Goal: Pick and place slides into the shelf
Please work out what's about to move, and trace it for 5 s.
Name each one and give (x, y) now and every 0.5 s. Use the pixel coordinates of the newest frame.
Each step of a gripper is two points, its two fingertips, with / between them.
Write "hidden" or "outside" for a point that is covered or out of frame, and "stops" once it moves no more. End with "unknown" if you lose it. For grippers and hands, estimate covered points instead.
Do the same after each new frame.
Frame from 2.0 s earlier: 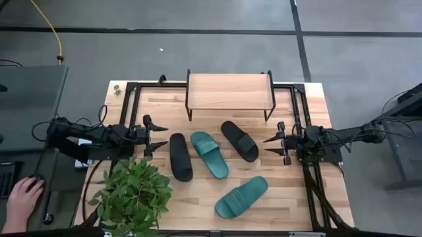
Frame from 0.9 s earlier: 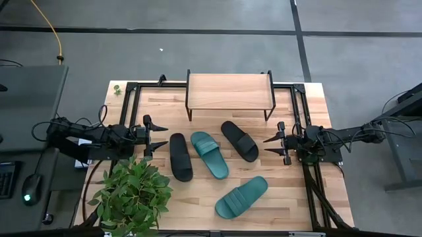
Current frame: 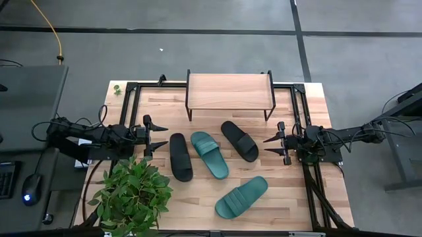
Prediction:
robot's left gripper: (168, 130)/(169, 142) (168, 130)/(169, 142) (168, 130)/(169, 142) (168, 130)/(169, 142) (168, 130)/(169, 142) (168, 133)/(168, 145) (168, 130)/(169, 141) (168, 129)/(168, 140) (163, 123)/(164, 134) (158, 115)/(158, 125) (161, 117)/(162, 127)
robot's right gripper: (263, 149)/(262, 142) (263, 149)/(262, 142) (263, 149)/(262, 142) (263, 149)/(262, 142) (263, 149)/(262, 142) (263, 149)/(262, 142) (263, 149)/(263, 142) (266, 149)/(264, 142) (269, 139)/(268, 133) (271, 135)/(271, 129) (251, 143)/(251, 135)

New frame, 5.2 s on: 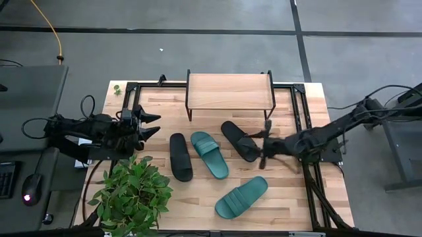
teal slide sandal: (210, 155) (210, 155) (210, 155) (210, 155) (209, 155) (209, 155) (208, 154) (203, 151) (202, 151) (202, 151) (205, 148)
robot's right gripper: (241, 144)/(242, 137) (228, 142)/(229, 137) (221, 149)/(221, 144) (215, 152)/(215, 147) (215, 151)/(215, 146) (214, 149)/(215, 144) (213, 150)/(213, 145) (206, 148)/(206, 142) (204, 147)/(204, 142) (205, 144)/(205, 144) (205, 140)/(205, 140)

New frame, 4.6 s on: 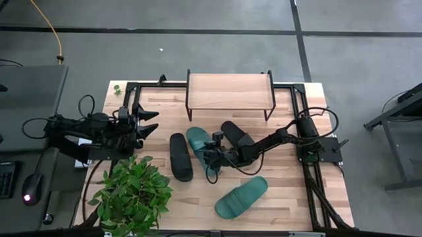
teal slide sandal: (202, 151) (205, 147) (209, 142) (210, 142) (218, 128) (231, 113) (235, 102) (241, 98) (249, 94) (255, 91) (255, 91)
robot's right gripper: (205, 144)/(205, 144) (206, 140)/(206, 140) (208, 136)/(208, 136) (215, 132)/(215, 132) (223, 118)/(223, 118) (235, 102)/(235, 102) (239, 90)/(239, 90) (244, 87)/(244, 87) (258, 86)/(258, 86) (260, 82)/(260, 81) (260, 81)/(260, 81)

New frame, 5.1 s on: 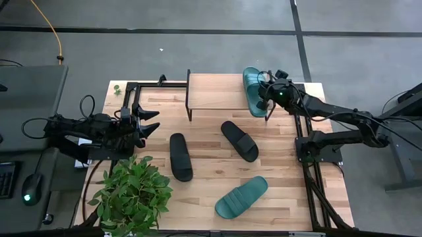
teal slide sandal: (255, 92) (256, 93) (257, 93) (259, 93) (260, 92) (262, 92) stops
robot's right gripper: (260, 82)/(260, 82) (261, 84)/(261, 84) (263, 84)/(263, 84) (265, 83)/(265, 83) (266, 84)/(266, 84) (268, 82)/(268, 82) (267, 83)/(267, 83) (268, 84)/(271, 79) (268, 82)/(271, 76) (268, 81)/(271, 76) (264, 83)/(267, 78)

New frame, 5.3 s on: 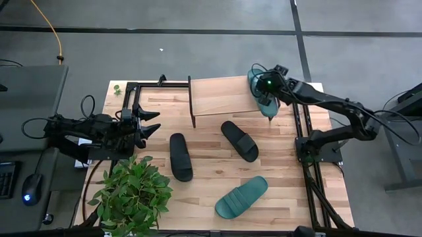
robot's right gripper: (264, 84)/(266, 78) (264, 84)/(267, 79) (262, 88)/(265, 82) (264, 91)/(268, 82) (265, 91)/(270, 83) (264, 96)/(270, 88) (263, 97)/(269, 89) (270, 90)/(277, 82) (270, 90)/(277, 82) (271, 90)/(278, 82) (268, 94)/(275, 86)

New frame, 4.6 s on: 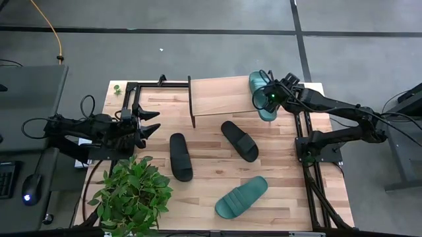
robot's right gripper: (270, 92)/(276, 83) (268, 94)/(275, 86) (263, 95)/(270, 87) (250, 116)/(254, 107) (250, 137)/(253, 128) (249, 161)/(251, 152) (241, 185)/(243, 174) (240, 185)/(242, 174) (239, 185)/(241, 174) (236, 186)/(239, 175) (233, 189)/(237, 178)

